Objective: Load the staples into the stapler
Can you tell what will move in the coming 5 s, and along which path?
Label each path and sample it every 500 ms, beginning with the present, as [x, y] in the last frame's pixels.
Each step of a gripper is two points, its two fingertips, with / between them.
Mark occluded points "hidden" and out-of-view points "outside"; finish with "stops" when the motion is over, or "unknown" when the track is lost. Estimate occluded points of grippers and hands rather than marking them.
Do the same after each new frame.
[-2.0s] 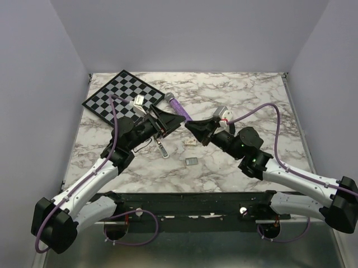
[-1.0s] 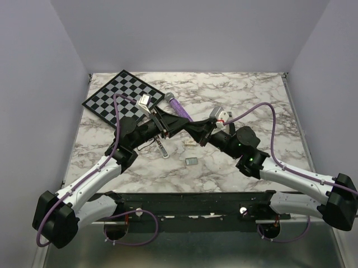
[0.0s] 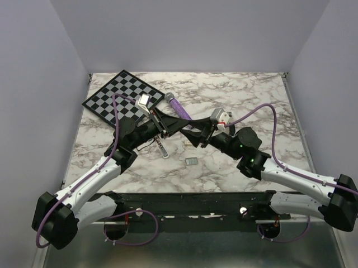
robot's left gripper: [187, 122]/[188, 120] [178, 128]/[181, 128] [180, 147]/[185, 147] [181, 148]/[186, 149] [179, 148]/[187, 150] [172, 131]/[186, 132] [123, 93]/[143, 87] [110, 99]/[131, 93] [106, 97]/[127, 90] stops
robot's right gripper: [181, 129]/[186, 120] [194, 132]/[207, 121] [201, 137]/[214, 127] [201, 139]/[214, 130] [201, 140]/[214, 130] [200, 130]/[218, 119] [185, 140]/[198, 128] [179, 147]/[185, 138] [179, 150]/[182, 144] [180, 153]/[182, 148] [180, 155]/[182, 150]

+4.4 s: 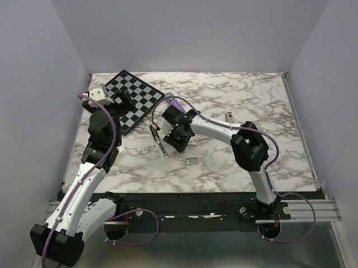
small staple strip: [182, 151] hidden hidden hidden hidden hidden hidden hidden hidden hidden [162, 149]
robot's right gripper: [179, 152]/[182, 147] [180, 155]/[183, 150] [181, 153]/[182, 151] [179, 150]/[180, 148] [164, 138]/[166, 137] [160, 143]/[161, 141] [159, 145]/[161, 143] [160, 146]/[162, 145] [160, 146]/[163, 145] [160, 148]/[165, 144] [160, 142]/[166, 138]

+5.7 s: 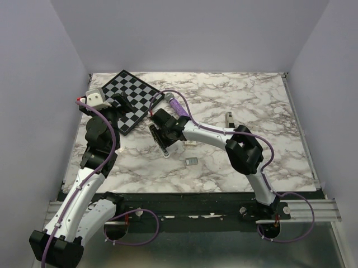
robot's left gripper: [101, 97]/[122, 91] [101, 97]/[122, 91] [105, 98]/[126, 92] [121, 98]/[140, 93] [136, 110]/[153, 105] [142, 121]/[158, 117] [146, 126]/[161, 121] [150, 129]/[161, 125] [151, 135]/[157, 133] [154, 135]/[160, 134] [155, 140]/[164, 138]
robot's right gripper: [162, 147]/[168, 143] [164, 150]/[170, 146] [169, 151]/[175, 147] [166, 156]/[172, 150] [165, 155]/[171, 149] [163, 153]/[170, 147] [163, 151]/[168, 147] stops

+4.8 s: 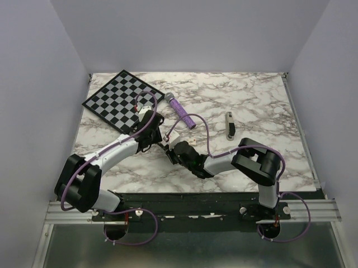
beige stapler: [160, 143] [161, 146] [162, 147] [162, 147] [162, 147] [162, 147] [162, 147] [162, 147] [164, 145] [188, 134] [213, 130]
robot's left gripper: [154, 139]/[160, 137] [157, 144]/[169, 140] [151, 141]/[167, 135] [129, 123]/[145, 115] [107, 122]/[126, 114] [101, 121]/[121, 114] stops
robot's right gripper: [166, 151]/[168, 149] [165, 150]/[167, 149] [163, 148]/[165, 147] [165, 150]/[168, 148] [161, 154]/[171, 145] [163, 145]/[173, 136] [164, 152]/[173, 144] [166, 152]/[169, 148] [167, 152]/[170, 149] [187, 134]/[191, 131] [219, 137]/[223, 137]

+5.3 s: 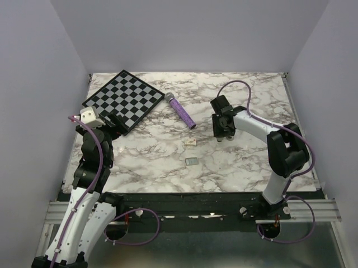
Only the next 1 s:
robot's left gripper: [99, 122]/[119, 115] [87, 126]/[106, 117] [77, 132]/[96, 123]
robot's right gripper: [217, 136]/[225, 135] [237, 110]/[257, 113] [275, 124]/[297, 130]

